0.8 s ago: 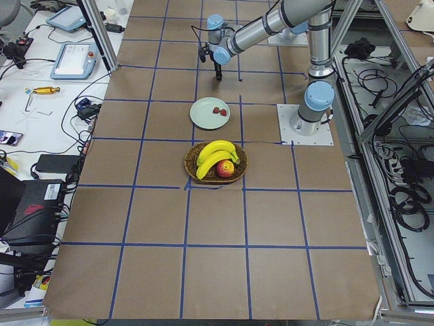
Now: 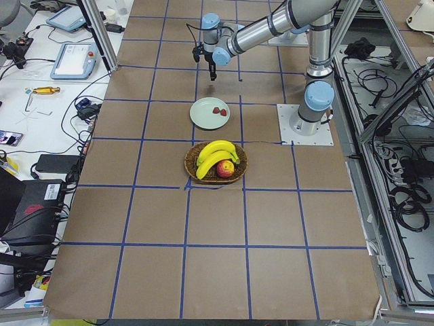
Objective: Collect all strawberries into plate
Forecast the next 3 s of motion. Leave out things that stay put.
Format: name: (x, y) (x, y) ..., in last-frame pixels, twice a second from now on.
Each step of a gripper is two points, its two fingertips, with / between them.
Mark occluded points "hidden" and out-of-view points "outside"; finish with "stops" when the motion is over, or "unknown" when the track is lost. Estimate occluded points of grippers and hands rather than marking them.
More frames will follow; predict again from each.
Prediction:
small red strawberry: (213, 78) (208, 94) (206, 107) (210, 115) stops
robot's left gripper: (213, 81)/(212, 77) (206, 96)/(206, 92) (208, 114)/(209, 109) (208, 118)/(210, 106) (196, 90)/(198, 77) (190, 54)/(191, 41) (192, 44)/(194, 31)

